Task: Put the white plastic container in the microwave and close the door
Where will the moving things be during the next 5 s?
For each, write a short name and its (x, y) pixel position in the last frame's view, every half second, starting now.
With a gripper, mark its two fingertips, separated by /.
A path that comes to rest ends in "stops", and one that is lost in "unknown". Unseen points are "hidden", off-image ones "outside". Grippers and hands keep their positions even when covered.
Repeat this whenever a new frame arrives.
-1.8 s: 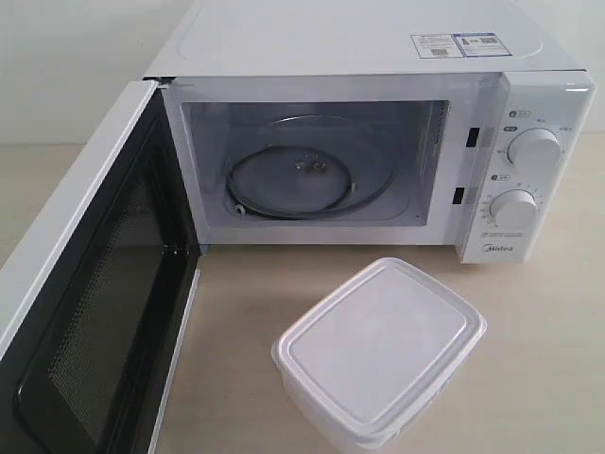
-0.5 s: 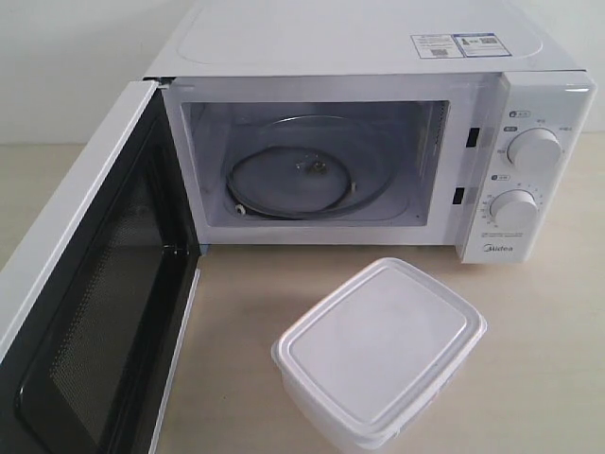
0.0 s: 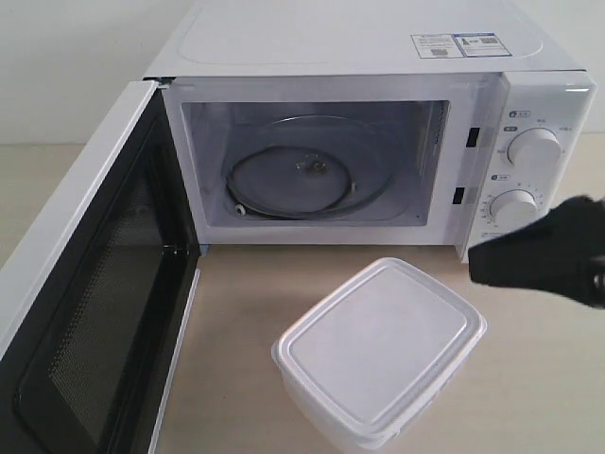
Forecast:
robot's right gripper: (477, 259)/(477, 259) (469, 358)/(476, 362) (457, 351)/(488, 381) (461, 344)/(492, 373) (455, 358)/(485, 386) (452, 395)/(492, 421) (447, 354)/(487, 384) (452, 360)/(484, 393) (437, 380)/(471, 412) (425, 353)/(457, 387) (425, 347)/(456, 382)

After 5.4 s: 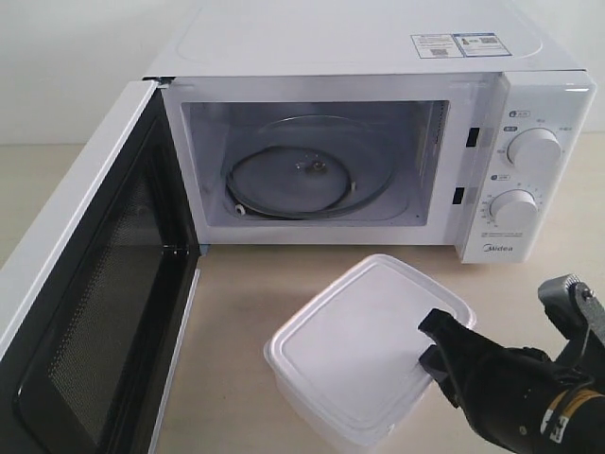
white plastic container: (368, 353) (359, 354) (348, 350) (333, 334) (318, 294) (298, 261) (292, 231) (303, 197) (313, 173) (312, 163) (308, 165)
robot's right gripper: (427, 356)/(439, 369) (427, 349)/(436, 357) (425, 340)/(432, 346) (403, 324)/(408, 330) (388, 294)/(392, 301) (370, 253)/(374, 260) (344, 240)/(348, 248) (353, 214)/(356, 222) (353, 194)/(355, 202) (351, 178)/(353, 185) (342, 181)/(343, 188)

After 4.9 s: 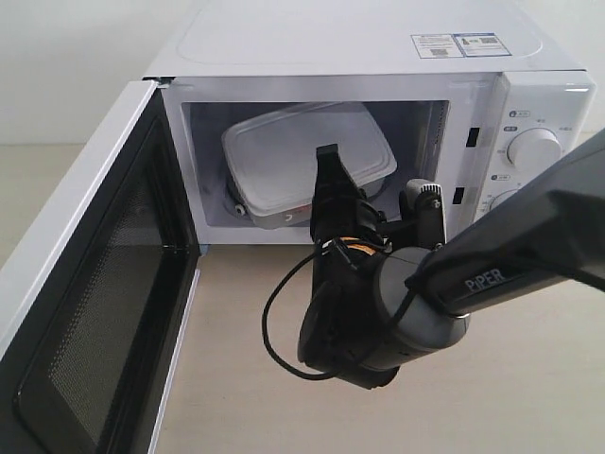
white plastic container: (308, 164) (307, 169) (305, 175) (305, 175) (305, 175) (298, 163) (296, 161) stops
robot's right gripper: (340, 182)/(342, 189) (336, 160)/(346, 196) (345, 167)/(360, 202) (300, 214)/(302, 214) (297, 213)/(298, 212) (295, 182)/(296, 182) (291, 177)/(291, 177) (318, 207)/(319, 207) (317, 243)/(317, 243) (313, 269)/(313, 268) (320, 219)/(321, 219)

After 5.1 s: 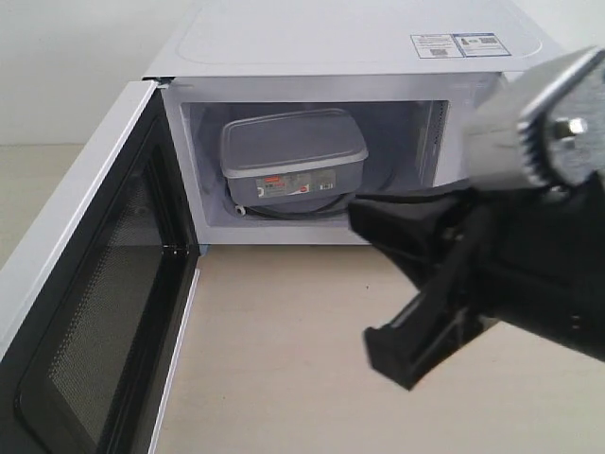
robot's right gripper: (357, 204)/(358, 204) outside outside outside outside stops

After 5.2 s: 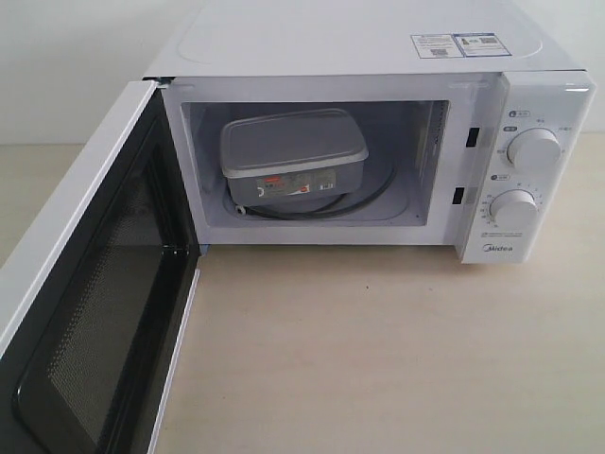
microwave door: (102, 288) (102, 288) (102, 288) (102, 288) (132, 292) (166, 292) (187, 291) (264, 274) (318, 244) (334, 210) (330, 185)
robot's left gripper: outside outside outside outside (48, 265)/(49, 268) (96, 265)/(97, 269) (122, 265)/(123, 268) (187, 195)/(189, 198) (217, 144)/(219, 146) (236, 107)/(237, 108) (243, 107)/(245, 109)

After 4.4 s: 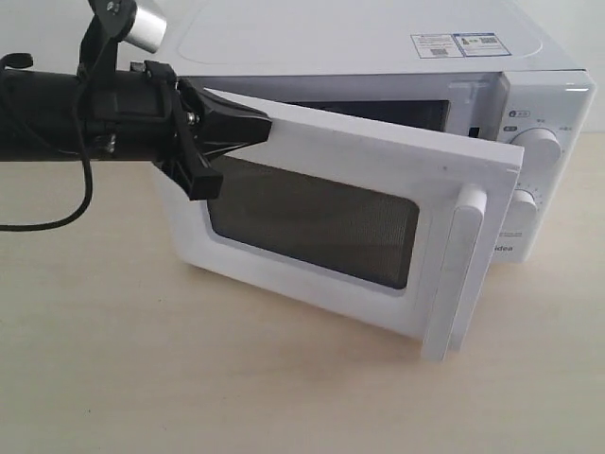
microwave door: (335, 216) (331, 185) (327, 182) (324, 179) stops
robot's left gripper: (233, 113)/(235, 115) (238, 108)/(240, 110) (248, 110)/(250, 111) outside (29, 15)/(31, 18) outside outside outside outside stops
robot's right gripper: outside outside outside outside outside outside outside (534, 157)/(534, 158) (482, 77)/(483, 78) (421, 144)/(421, 144) (450, 124)/(450, 124)

